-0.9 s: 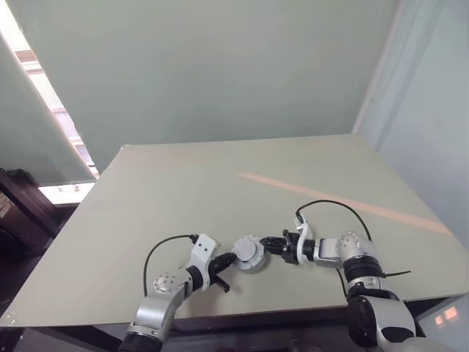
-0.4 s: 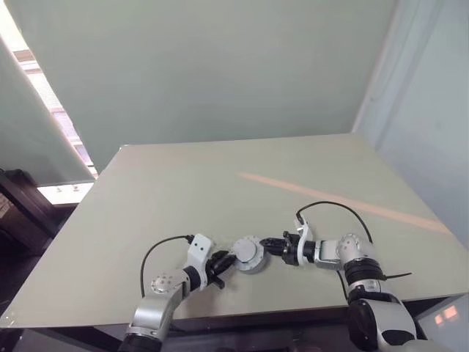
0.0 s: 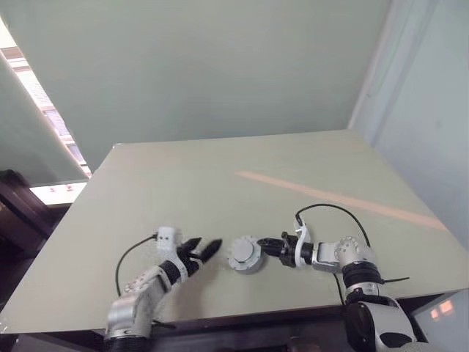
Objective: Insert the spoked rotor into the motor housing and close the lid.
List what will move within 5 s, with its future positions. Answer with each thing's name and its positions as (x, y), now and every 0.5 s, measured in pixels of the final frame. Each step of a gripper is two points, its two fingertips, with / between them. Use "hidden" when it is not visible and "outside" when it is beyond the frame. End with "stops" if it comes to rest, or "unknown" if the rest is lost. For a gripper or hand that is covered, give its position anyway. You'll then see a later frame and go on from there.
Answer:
grey motor housing with lid: (245, 254) (231, 236) (226, 232) (222, 229) (223, 228) (224, 227) (191, 218) (181, 224) (171, 230) stops
left gripper: (222, 239)/(202, 238) (209, 233)/(204, 238) (217, 227)/(212, 235) (224, 221)/(218, 232) (222, 220)/(218, 232) (220, 219)/(217, 231) (185, 210)/(184, 222) (179, 216)/(176, 227) (173, 222)/(168, 231) (176, 220)/(166, 226) (184, 215)/(165, 217)
right gripper: (256, 242)/(259, 247) (245, 235)/(247, 241) (241, 231)/(242, 237) (237, 228)/(239, 234) (237, 229)/(239, 235) (234, 226)/(239, 238) (247, 223)/(251, 230) (239, 238)/(248, 231) (232, 254)/(246, 232) (234, 254)/(250, 231) (239, 248)/(256, 227)

